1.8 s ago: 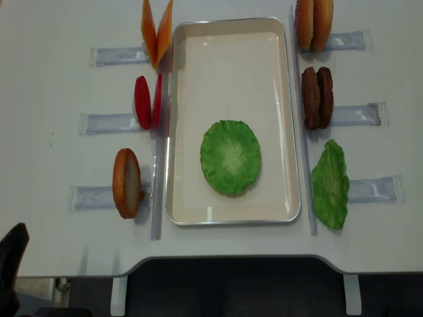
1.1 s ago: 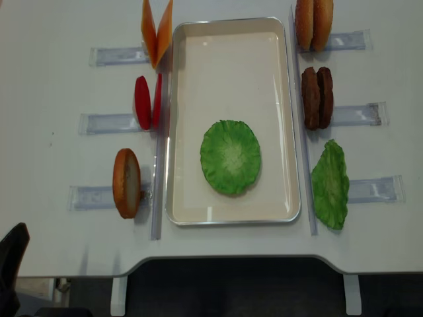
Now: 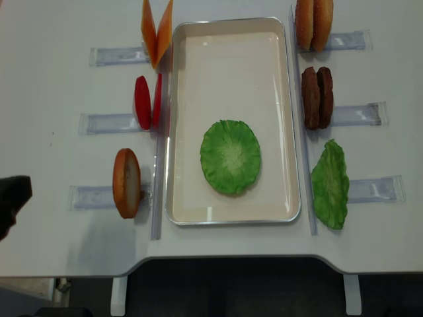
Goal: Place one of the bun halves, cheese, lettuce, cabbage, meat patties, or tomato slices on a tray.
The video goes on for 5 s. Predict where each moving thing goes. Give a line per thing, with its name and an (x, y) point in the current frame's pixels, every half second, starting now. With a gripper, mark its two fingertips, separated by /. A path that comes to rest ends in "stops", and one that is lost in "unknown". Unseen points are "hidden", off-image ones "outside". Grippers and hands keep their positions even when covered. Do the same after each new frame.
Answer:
black gripper: (0, 180)/(30, 177) (1, 109)/(36, 106) (6, 54)/(45, 52) (23, 49)/(59, 48) (45, 47)/(82, 48) (100, 58)/(135, 60) (122, 71)/(156, 73) (136, 83)/(168, 86) (144, 93)/(174, 96) (148, 99)/(175, 102) (152, 99)/(169, 102)

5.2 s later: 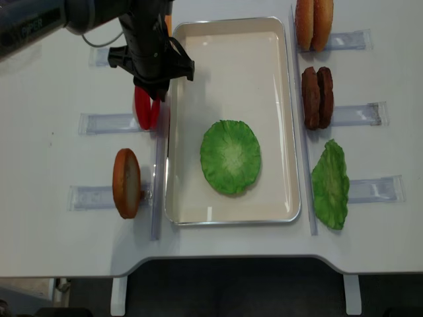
red tomato slice: (156, 102) (152, 103) (150, 96) (169, 89) (190, 95) (215, 123) (236, 145) (237, 142) (237, 150) stops
black gripper: (155, 100)/(163, 102) (153, 101)/(158, 103) (147, 94)/(152, 96) (163, 85)/(169, 86) (182, 90)/(189, 91) (205, 119)/(211, 120) (223, 143)/(230, 143) (223, 142)/(230, 141) (224, 148)/(231, 147) stops

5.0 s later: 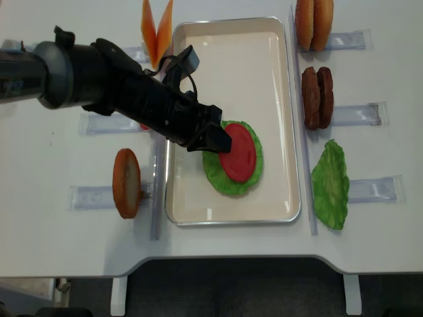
black gripper: (223, 151)/(230, 151) (205, 159)/(231, 152) (175, 144)/(203, 145) (116, 120)/(148, 129) (52, 110)/(88, 115) (28, 154)/(58, 156) (4, 198)/(28, 196) (0, 233)/(18, 231) (0, 232)/(17, 229) (0, 225)/(15, 222) (0, 225)/(14, 222)

